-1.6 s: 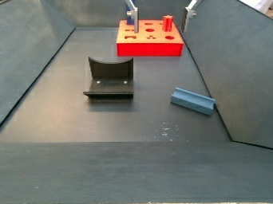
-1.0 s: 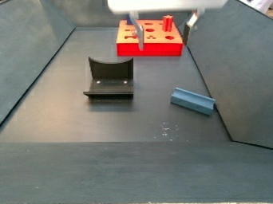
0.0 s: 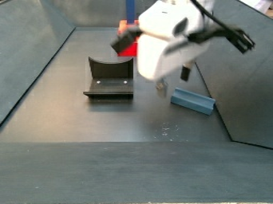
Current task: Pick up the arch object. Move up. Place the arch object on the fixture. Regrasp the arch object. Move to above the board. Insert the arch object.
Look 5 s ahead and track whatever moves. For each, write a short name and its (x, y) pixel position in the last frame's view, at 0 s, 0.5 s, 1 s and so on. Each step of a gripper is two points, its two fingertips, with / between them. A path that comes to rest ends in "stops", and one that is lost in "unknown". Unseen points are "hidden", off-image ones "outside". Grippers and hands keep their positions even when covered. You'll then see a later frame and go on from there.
light blue arch block: (193, 101) (193, 101) (193, 101) (192, 106) (193, 107) (194, 100) (196, 92) (200, 77) (207, 57) (200, 37) (177, 30)
gripper: (164, 96)/(183, 82) (169, 105)/(186, 90) (174, 113)/(190, 96) (180, 109)/(187, 101) (181, 110)/(188, 102) (181, 108)/(188, 100) (184, 94)/(192, 87) (187, 79)/(195, 72) (193, 59)/(202, 52) (186, 39)/(197, 34) (161, 30)/(177, 29)

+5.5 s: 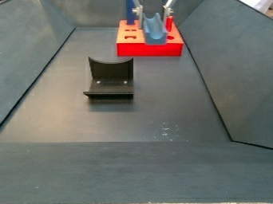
light blue arch block: (154, 29) (137, 26) (123, 24) (112, 22) (111, 27) (111, 49) (110, 71) stops
gripper: (141, 27)/(159, 28) (127, 24)/(144, 25) (115, 20)/(131, 21) (103, 18)/(120, 19) (102, 22)/(118, 22) (104, 48)/(118, 47) (103, 68)/(117, 68) (95, 69)/(125, 69) (91, 51)/(123, 51) (87, 26)/(122, 26) (90, 5)/(125, 4)

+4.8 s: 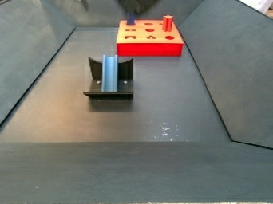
light blue arch block: (110, 73) (110, 73) (110, 73) (110, 73) (110, 73) (110, 73) (110, 73) (110, 73) (108, 72) (105, 70) (89, 51)
gripper: (88, 7)/(124, 6) (89, 7)/(124, 4) (89, 9)/(125, 5) (89, 9)/(125, 5) (89, 7)/(127, 5) (89, 5)/(127, 3) (92, 23)/(129, 20) (96, 48)/(129, 45) (98, 66)/(128, 64) (104, 68)/(118, 67) (86, 49)/(102, 49)

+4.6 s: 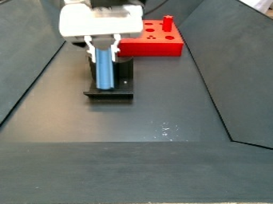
light blue arch block: (105, 69) (85, 47) (65, 25) hidden hidden hidden hidden hidden hidden (130, 5) (128, 15)
gripper: (99, 64)/(114, 63) (81, 44)/(99, 44) (58, 15)/(79, 14) outside outside outside outside outside outside outside (121, 14)/(132, 13)

